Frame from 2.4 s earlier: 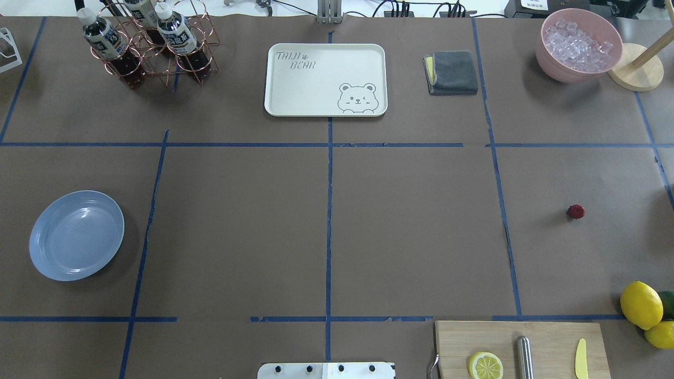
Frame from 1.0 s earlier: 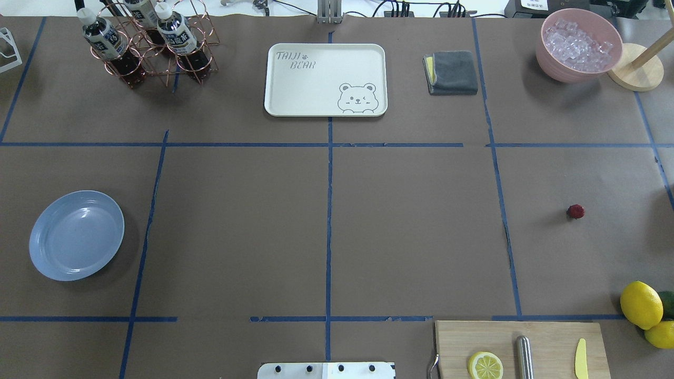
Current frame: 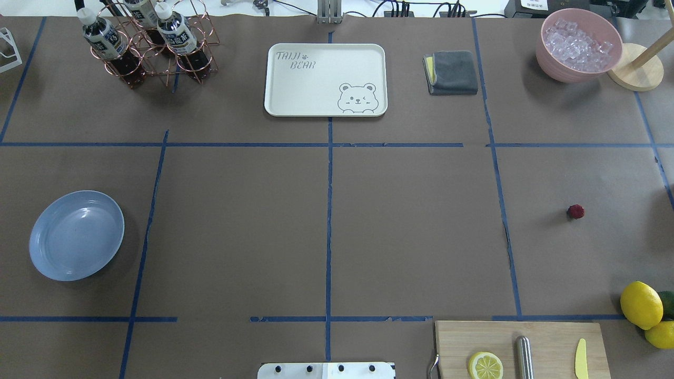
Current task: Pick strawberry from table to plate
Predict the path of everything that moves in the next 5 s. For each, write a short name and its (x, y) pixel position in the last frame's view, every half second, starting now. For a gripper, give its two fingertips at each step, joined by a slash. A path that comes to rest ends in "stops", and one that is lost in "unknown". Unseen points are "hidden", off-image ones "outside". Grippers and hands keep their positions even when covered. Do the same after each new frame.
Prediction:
blue plate: (77, 235) (77, 235) (77, 235) (77, 235) (77, 235) (103, 221) (194, 204) (290, 211) (322, 219) (327, 218) (327, 218)
robot's left gripper: outside (8, 204)/(34, 217) (25, 211)/(53, 223) (30, 214)/(56, 225) (40, 219)/(57, 226) (60, 216)/(62, 216) (142, 186)/(143, 186) (260, 214)/(262, 214) (286, 223)/(288, 223) (285, 215)/(292, 214) (269, 200)/(301, 195)
robot's right gripper: outside outside outside outside outside outside outside outside outside outside (638, 194)/outside

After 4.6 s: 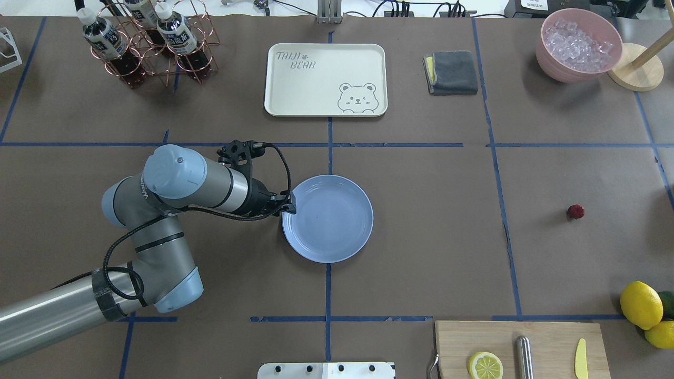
red strawberry: (575, 212) (575, 212) (575, 212) (575, 212) (575, 212) (574, 211) (571, 210) (514, 209) (405, 207) (337, 203) (326, 215)
robot's left gripper: (283, 213)/(294, 211) (267, 199)/(300, 193) (246, 197)/(280, 191) (243, 198)/(276, 191) (243, 198)/(276, 192) (243, 198)/(276, 192) (244, 198)/(277, 192) (245, 198)/(278, 191) (243, 195)/(276, 189) (224, 194)/(257, 187) (221, 194)/(254, 186)
robot's right gripper: outside (626, 196)/(669, 193) (569, 212)/(610, 210) (564, 216)/(604, 214) (558, 216)/(597, 213) (560, 217)/(593, 215) (567, 216)/(582, 215) (533, 206)/(546, 207) (402, 212)/(416, 215) (326, 214)/(338, 218) (320, 228)/(332, 232)

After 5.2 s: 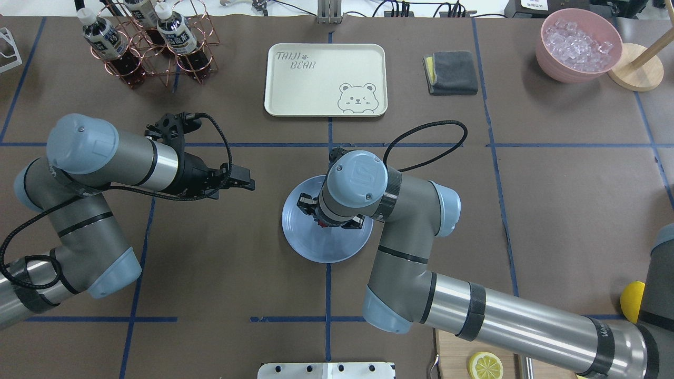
robot's left gripper: (221, 194)/(254, 186) (221, 195)/(254, 187) (221, 196)/(254, 187) (221, 196)/(254, 187) (218, 195)/(251, 187) (181, 191)/(214, 185) (62, 184)/(97, 190) outside outside outside outside
robot's right gripper: (320, 230)/(333, 234) (321, 232)/(334, 236) (325, 232)/(337, 236) (321, 229)/(342, 236) (325, 221)/(362, 233) (407, 193)/(446, 205) (544, 169)/(586, 171) (652, 162)/outside outside outside outside

